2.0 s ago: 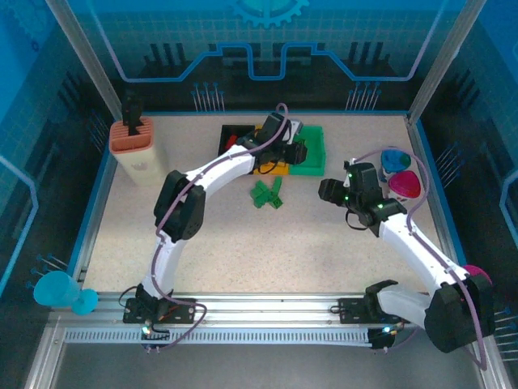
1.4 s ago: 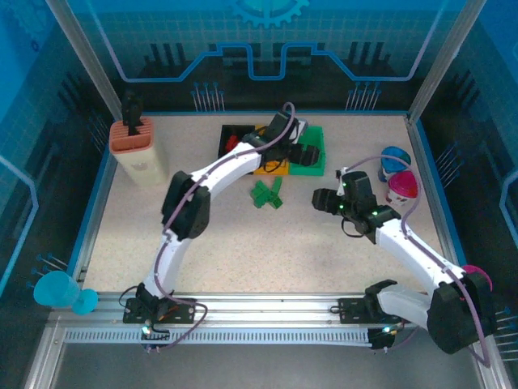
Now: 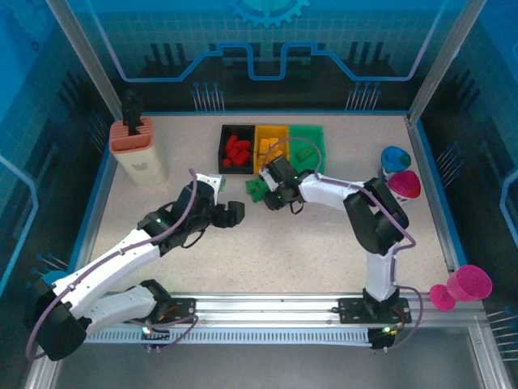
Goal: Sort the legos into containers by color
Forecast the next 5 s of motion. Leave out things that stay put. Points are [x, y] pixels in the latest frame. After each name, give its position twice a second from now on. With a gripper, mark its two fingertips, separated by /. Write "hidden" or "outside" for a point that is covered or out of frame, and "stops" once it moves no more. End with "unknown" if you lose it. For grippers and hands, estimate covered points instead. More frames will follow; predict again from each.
green lego brick: [261, 195] [261, 194] [261, 194] hidden [261, 194] hidden hidden hidden hidden hidden [303, 147]
robot's left gripper: [217, 203]/[240, 207] [223, 210]/[247, 214] [233, 210]/[257, 213] [245, 192]/[267, 195] [251, 187]/[270, 191] [251, 198]/[266, 201] [253, 202]/[259, 203] [280, 152]/[287, 153] [298, 145]/[304, 146] [283, 144]/[308, 151] [244, 166]/[271, 173]
robot's right gripper: [270, 201]/[277, 197] [298, 143]/[306, 141] [295, 148]/[313, 144] [306, 140]/[328, 137] [310, 151]/[331, 149] [312, 151]/[333, 150] [314, 151]/[336, 150] [320, 158]/[341, 159] [328, 164]/[349, 165] [323, 172]/[345, 174] [282, 189]/[305, 186]

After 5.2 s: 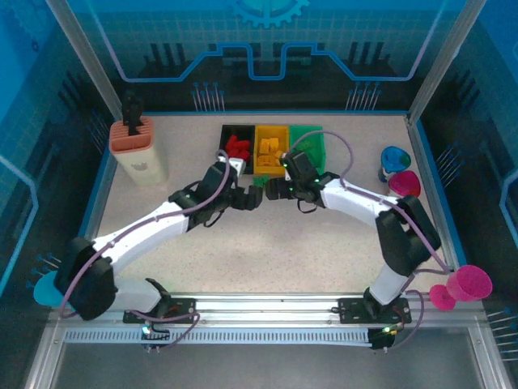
robot's left gripper: [230, 186]/[257, 191] [208, 203]/[236, 205] [204, 210]/[231, 211] [207, 224]/[232, 228] [208, 228]/[234, 232] [228, 208]/[254, 209] [246, 183]/[266, 182] [250, 182]/[258, 182] [269, 153]/[276, 154] [294, 146]/[301, 148] [296, 142]/[315, 146]
robot's right gripper: [271, 189]/[293, 186] [263, 186]/[280, 185] [273, 186]/[280, 185] [307, 136]/[315, 136] [305, 139]/[315, 139] [299, 158]/[316, 158] [305, 187]/[321, 187] [310, 193]/[325, 193] [315, 201]/[331, 202] [317, 223]/[332, 225] [321, 229]/[336, 231]

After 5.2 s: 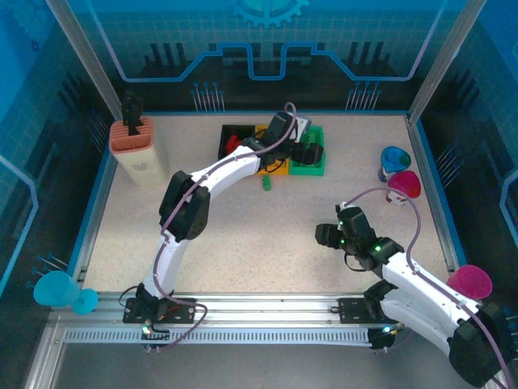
narrow green lego brick: [266, 183] [266, 183] hidden hidden hidden hidden [296, 155] stops
robot's left gripper: [296, 145]/[318, 152] [252, 158]/[278, 168] [207, 201]/[234, 206] [191, 210]/[220, 213] [189, 211]/[218, 214] [188, 212]/[217, 214] [165, 202]/[198, 200] [149, 203]/[183, 198] [153, 212]/[184, 209] [149, 204]/[180, 198] [163, 182]/[192, 180]
robot's right gripper: [320, 230]/[336, 231] [290, 210]/[309, 207] [260, 184]/[273, 181] [265, 187]/[270, 185] [285, 141]/[292, 140] [289, 150]/[310, 148] [306, 142]/[336, 138] [346, 195]/[379, 195] [345, 212]/[376, 210] [348, 201]/[378, 202] [337, 178]/[366, 176]

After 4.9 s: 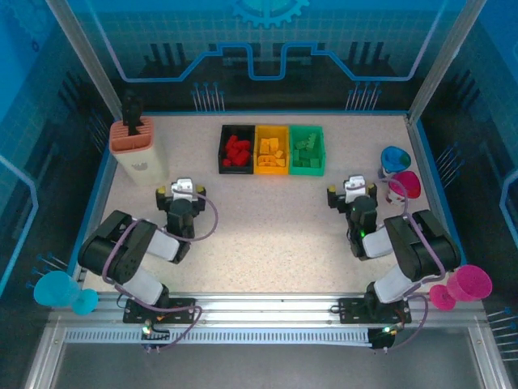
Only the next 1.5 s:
robot's left gripper: [165, 188]/[194, 186] [159, 179]/[187, 177] [164, 177]/[191, 175] [168, 179]/[195, 179]

